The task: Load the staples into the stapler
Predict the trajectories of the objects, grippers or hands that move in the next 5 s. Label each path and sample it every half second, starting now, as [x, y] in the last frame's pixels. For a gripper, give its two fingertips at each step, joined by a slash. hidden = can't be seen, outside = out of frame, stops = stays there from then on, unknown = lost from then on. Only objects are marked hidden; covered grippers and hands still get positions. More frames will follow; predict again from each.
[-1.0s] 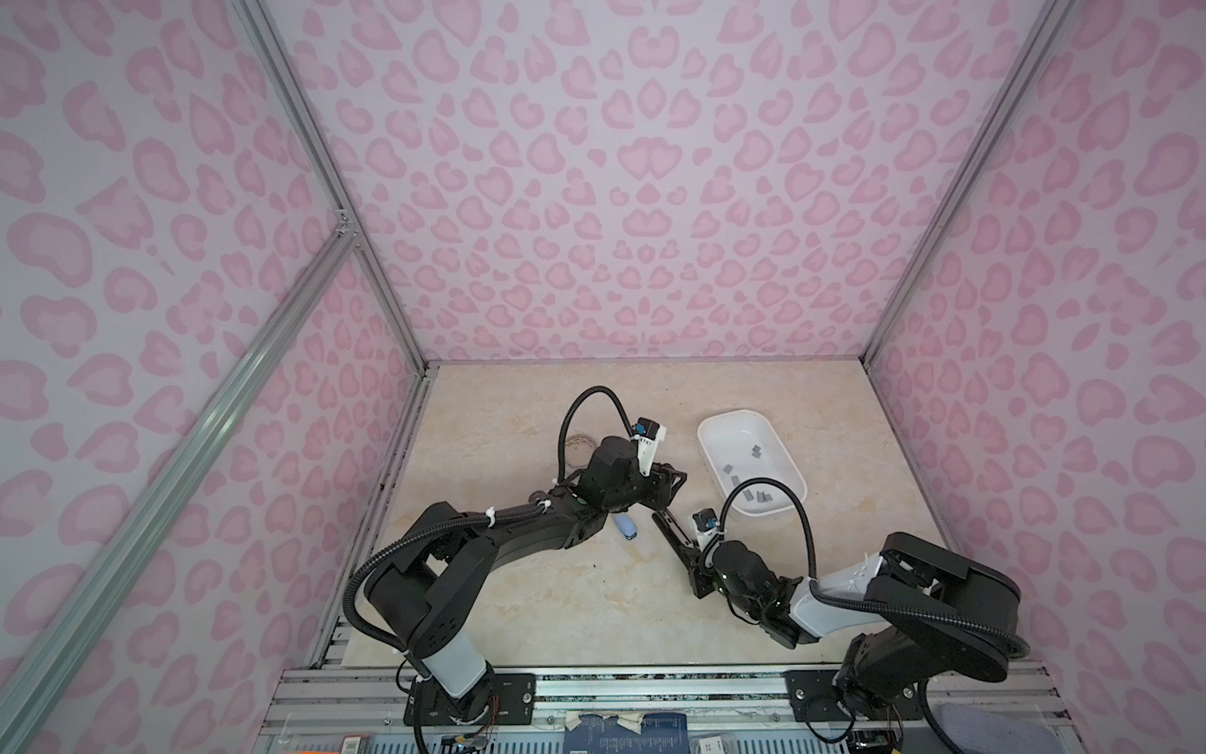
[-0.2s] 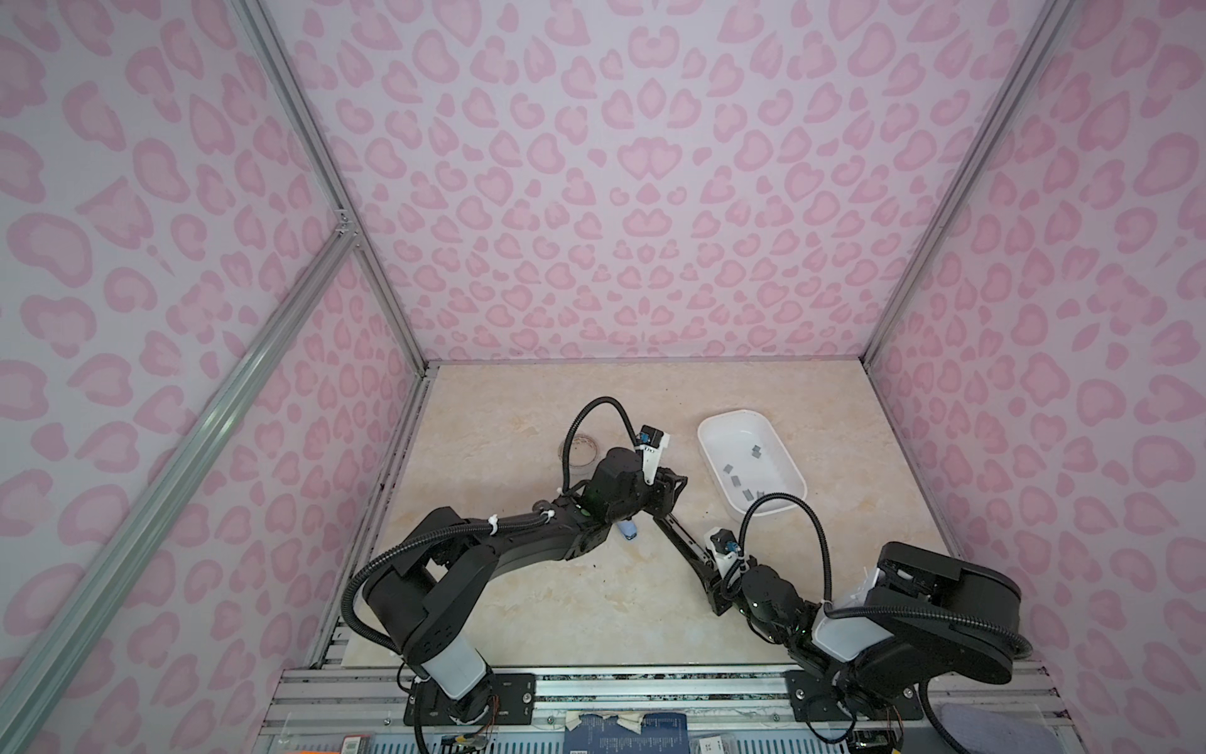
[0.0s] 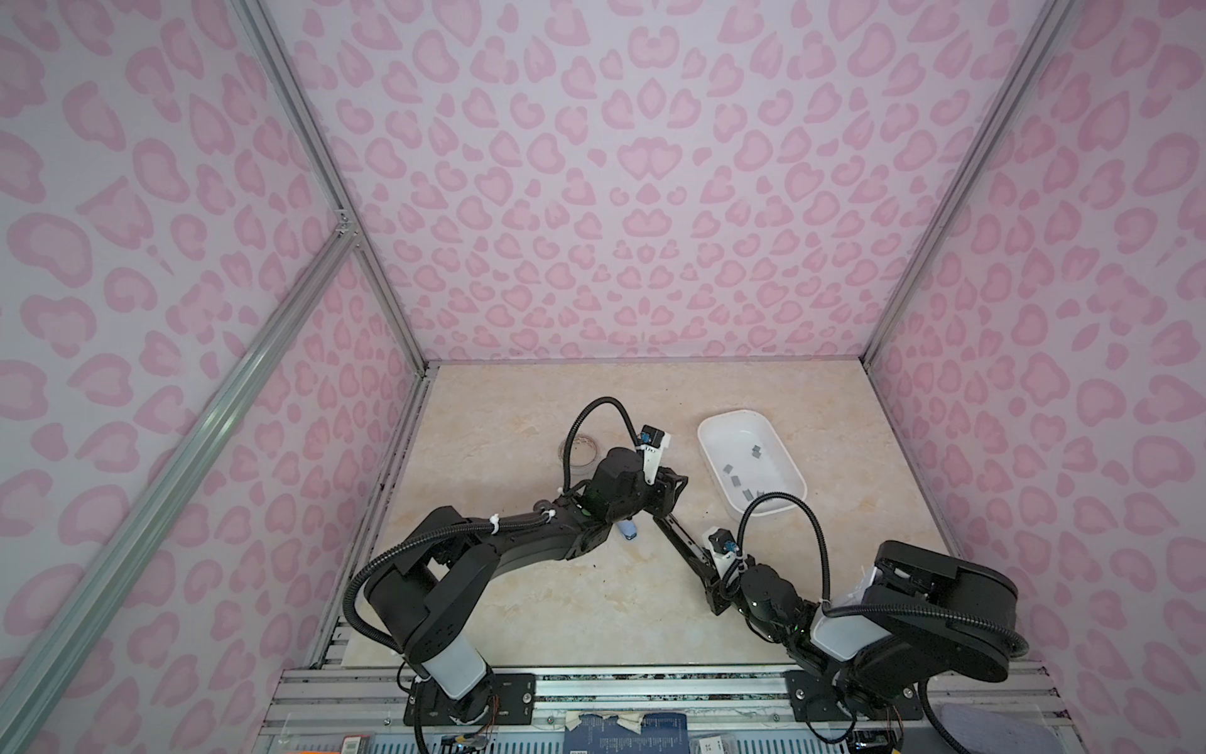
robot's left gripper: [668, 472]/[688, 481] [676, 481]/[695, 494] [680, 503]/[711, 530] [674, 517]/[702, 551] [670, 509]/[699, 542] [646, 485]/[682, 506] [646, 489]/[682, 508] [634, 475]/[671, 492] [520, 438]/[574, 431] [416, 494]/[460, 470] [439, 471]/[485, 455]
robot's right gripper: [692, 559]/[702, 551] [696, 557]/[699, 554] [695, 557]/[699, 554] [698, 555]/[702, 552] [693, 555]/[705, 548] [693, 529]/[709, 520] [686, 537]/[695, 532] [679, 521]/[706, 509] [780, 417]/[832, 430] [858, 459]/[907, 480] [811, 459]/[860, 469]

